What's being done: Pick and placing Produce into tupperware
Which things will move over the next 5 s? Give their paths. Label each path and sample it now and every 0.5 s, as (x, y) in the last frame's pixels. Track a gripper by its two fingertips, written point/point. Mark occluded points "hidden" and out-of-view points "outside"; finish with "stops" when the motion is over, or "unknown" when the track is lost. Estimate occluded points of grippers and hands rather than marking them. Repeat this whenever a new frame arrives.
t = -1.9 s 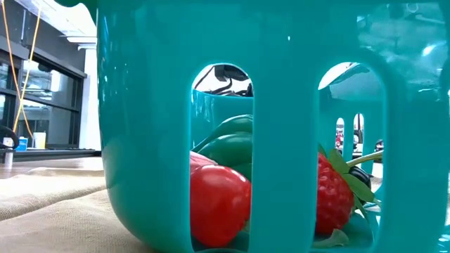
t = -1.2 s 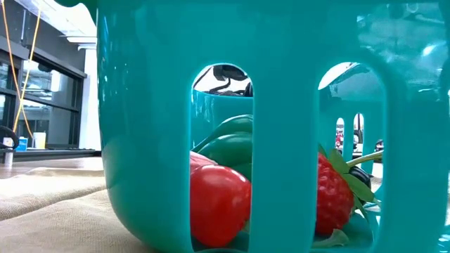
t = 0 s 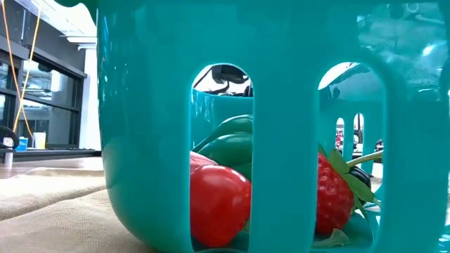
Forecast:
black robot gripper: (201, 141)/(232, 141) (197, 129)/(228, 131) (185, 99)/(215, 103) (160, 48)/(192, 51) outside outside outside outside outside outside outside

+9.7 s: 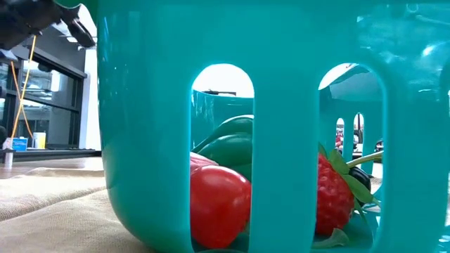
green lettuce head: hidden hidden hidden hidden hidden hidden hidden hidden hidden (363, 139) (391, 172)
red strawberry: (316, 193) (316, 193) (316, 193) (316, 193) (316, 193) (316, 193) (316, 193) (316, 193) (316, 193) (309, 196) (295, 202)
black robot gripper: outside outside (190, 21)/(178, 46) (199, 30)/(185, 55) (200, 40)/(186, 65) (200, 54)/(186, 79) (199, 69)/(185, 93) (197, 77)/(183, 102) (197, 76)/(180, 103) (195, 74)/(175, 105) (182, 73)/(165, 103)

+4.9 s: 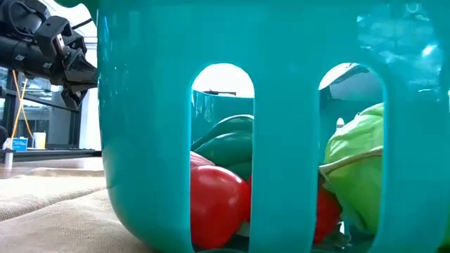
black robot gripper: (190, 74)/(172, 105) (149, 70)/(135, 91) (107, 66)/(98, 77) (91, 64)/(83, 72) stops

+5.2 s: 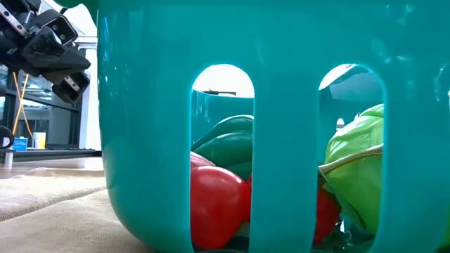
black robot gripper: (91, 64)/(83, 72) (91, 64)/(83, 72) (91, 64)/(83, 72) (94, 60)/(87, 68) (90, 21)/(88, 33) (91, 15)/(93, 27) (108, 37)/(104, 47) (116, 49)/(109, 56) stops

